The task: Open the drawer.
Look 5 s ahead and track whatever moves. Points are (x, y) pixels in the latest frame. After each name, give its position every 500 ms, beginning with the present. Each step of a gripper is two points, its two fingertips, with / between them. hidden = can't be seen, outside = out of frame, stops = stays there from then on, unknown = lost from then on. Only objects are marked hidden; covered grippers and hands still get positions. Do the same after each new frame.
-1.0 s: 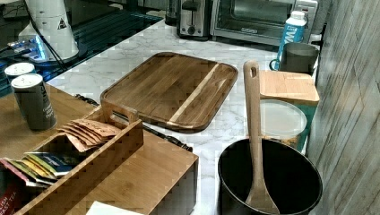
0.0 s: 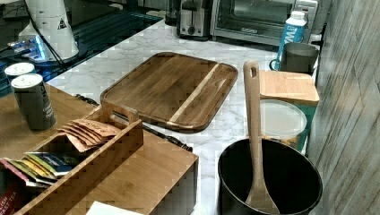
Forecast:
black two-finger gripper: outside outside (152, 47)/(188, 42) (148, 63)/(179, 56) (136, 79)/(168, 71) (115, 94)/(151, 88) (94, 109)/(135, 105) (105, 106)/(144, 102) (116, 103)/(154, 99) (111, 110)/(151, 108) (107, 116)/(147, 117)

